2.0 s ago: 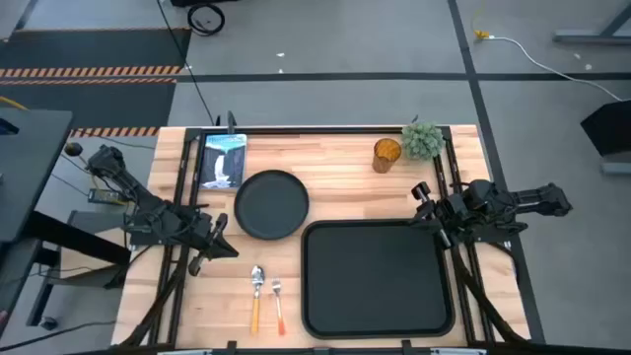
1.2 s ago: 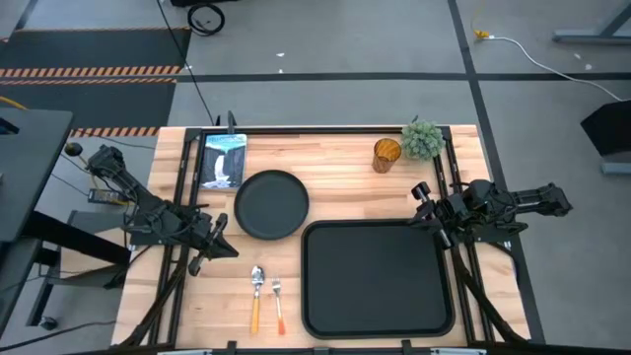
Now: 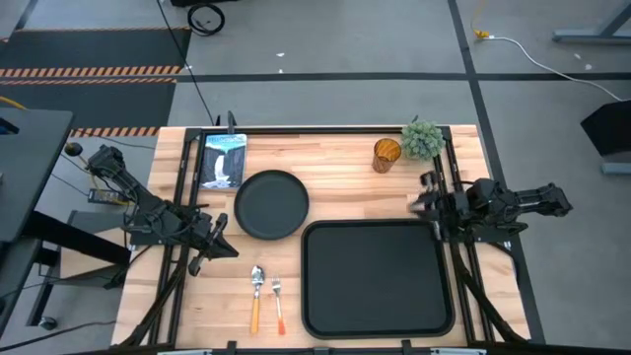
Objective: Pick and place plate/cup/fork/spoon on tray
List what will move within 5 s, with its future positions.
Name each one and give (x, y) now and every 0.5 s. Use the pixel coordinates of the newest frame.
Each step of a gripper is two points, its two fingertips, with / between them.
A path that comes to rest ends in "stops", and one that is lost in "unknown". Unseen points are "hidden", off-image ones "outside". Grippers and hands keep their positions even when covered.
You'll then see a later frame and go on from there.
amber cup: (385, 155) (385, 155) (385, 155) (385, 155) (385, 155) (385, 155) (385, 155) (385, 155) (392, 158) (399, 170) (416, 200)
right gripper: (409, 209)/(408, 205) (428, 147)/(432, 145) (410, 151)/(416, 148) (393, 155)/(399, 152) (378, 158)/(387, 154) (377, 157)/(388, 148) (379, 158)/(388, 149) (384, 158)/(391, 150) (390, 157)/(393, 152) (397, 169)/(400, 164) (414, 199)/(417, 194)

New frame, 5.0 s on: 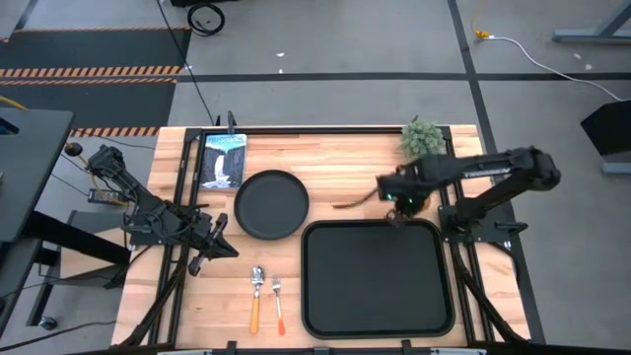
amber cup: (416, 200) hidden (429, 234) stops
black round plate: (271, 204) (271, 204) (271, 204) (271, 204) (271, 204) (271, 204) (271, 204) (271, 204) (271, 204) (281, 195) (301, 184)
right gripper: (414, 199)/(417, 194) (425, 229)/(426, 224) (427, 234)/(428, 229) (430, 235)/(423, 223) (394, 222)/(385, 208) (344, 220)/(335, 206) (321, 221)/(313, 208) (306, 222)/(298, 209) (298, 222)/(292, 213) (299, 218)/(296, 213) (311, 211)/(309, 207)

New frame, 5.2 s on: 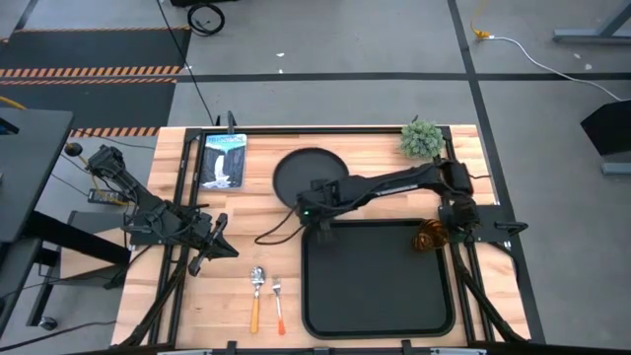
black round plate: (311, 180) (335, 217) (359, 254) (384, 288) (408, 300) (416, 294) (410, 291) stops
right gripper: (318, 208)/(317, 204) (337, 246)/(336, 242) (356, 284)/(355, 279) (372, 315)/(372, 311) (378, 313)/(381, 310) (378, 306)/(382, 301) (364, 303)/(365, 291) (343, 298)/(338, 281) (332, 288)/(325, 273) (338, 249)/(335, 231) (349, 255)/(346, 237)

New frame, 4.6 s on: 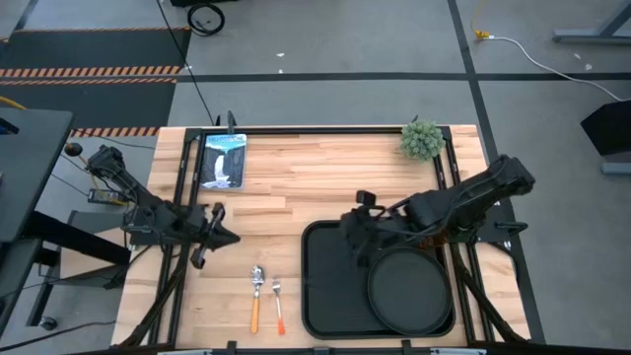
left gripper: (241, 238)/(240, 241) (244, 244)/(243, 246) (263, 261)/(262, 264) (277, 282)/(273, 284) (279, 286)/(272, 287) (279, 286)/(270, 287) (280, 287)/(271, 287) (280, 287)/(272, 287) (279, 287)/(273, 287) stops
right gripper: (342, 247)/(339, 227) (351, 257)/(348, 240) (352, 260)/(349, 243) (350, 256)/(348, 240) (347, 252)/(347, 239) stops

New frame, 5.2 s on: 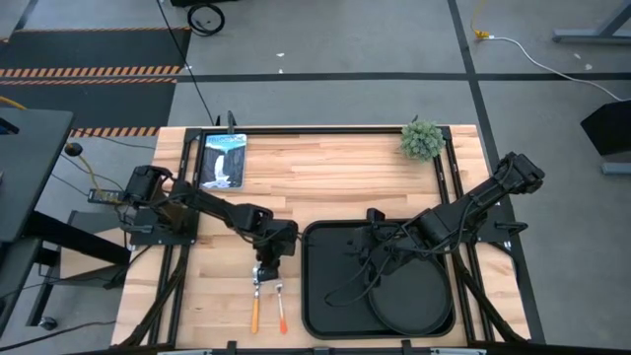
orange-handled fork: (281, 306) (293, 303) (313, 301) (345, 302) (346, 295) (337, 297) stops
left gripper: (281, 282)/(276, 282) (293, 276)/(288, 277) (312, 274)/(307, 275) (341, 276)/(336, 277) (344, 269)/(339, 270) (337, 271)/(332, 271) (337, 271)/(331, 271) (336, 271)/(330, 271) (333, 267)/(320, 266) (302, 271)/(288, 269) (274, 280)/(260, 275)
right gripper: (344, 253)/(346, 242) (347, 258)/(349, 245) stops

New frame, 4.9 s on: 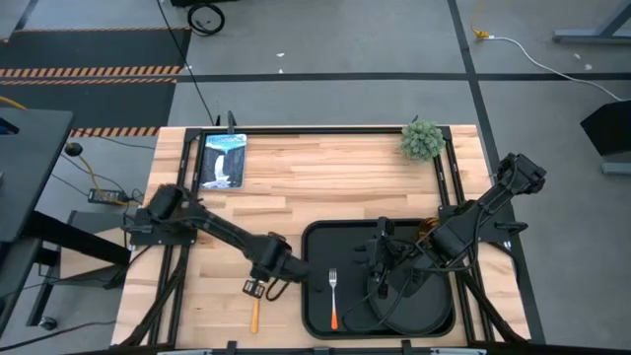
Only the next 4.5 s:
yellow-handled spoon: (256, 300) (256, 300) (256, 300) (256, 300) (256, 300) (256, 305) (271, 302) (296, 294) (313, 290) (317, 293)
left gripper: (275, 281)/(261, 275) (270, 276)/(256, 273) (265, 273)/(252, 272) (264, 276)/(252, 275) (263, 276)/(254, 275) (261, 279)/(254, 278) (274, 277)/(268, 276) (295, 268)/(288, 269) (312, 265)/(305, 266) (318, 268)/(311, 268)

